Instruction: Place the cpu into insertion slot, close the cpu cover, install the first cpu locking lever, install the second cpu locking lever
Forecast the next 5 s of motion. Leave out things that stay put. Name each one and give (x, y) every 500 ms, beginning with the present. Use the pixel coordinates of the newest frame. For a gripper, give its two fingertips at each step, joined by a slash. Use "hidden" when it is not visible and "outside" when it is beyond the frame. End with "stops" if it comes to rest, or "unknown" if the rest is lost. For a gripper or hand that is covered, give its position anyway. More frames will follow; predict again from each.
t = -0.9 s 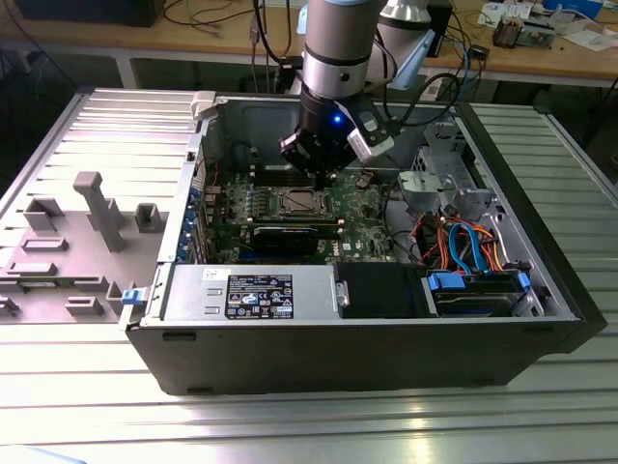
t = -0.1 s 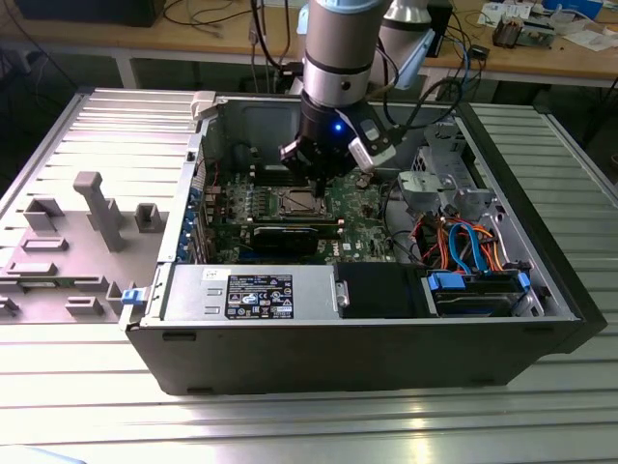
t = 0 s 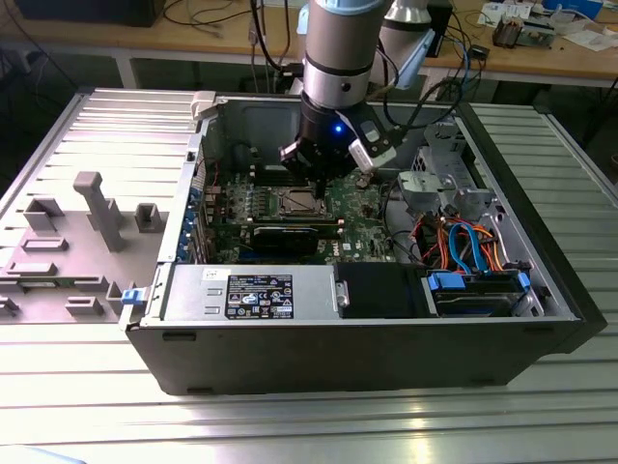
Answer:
gripper: (319, 195)/(319, 195) (318, 201)/(318, 201) (308, 204)/(307, 204) (286, 211)/(286, 211) (278, 219)/(277, 219) (277, 217)/(277, 218) (277, 216)/(277, 216) (277, 216)/(277, 216) (277, 212)/(277, 212) (277, 206)/(277, 206) (278, 206)/(277, 206)

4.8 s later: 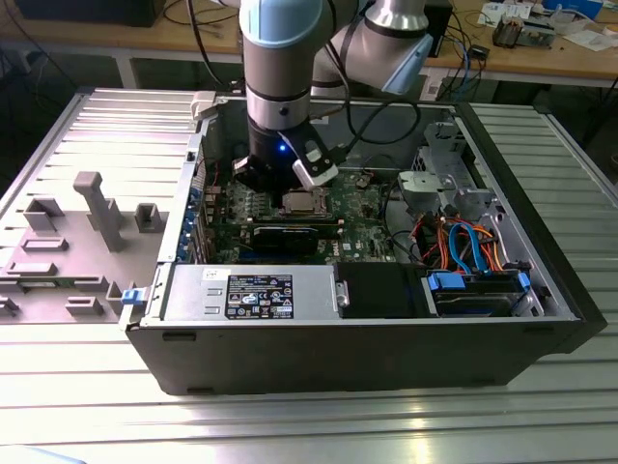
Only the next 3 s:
gripper: (277, 204)/(277, 204) (278, 207)/(277, 207) (280, 204)/(279, 204) (280, 199)/(279, 199) (283, 198)/(283, 198) (291, 198)/(291, 198) (297, 198)/(297, 198)

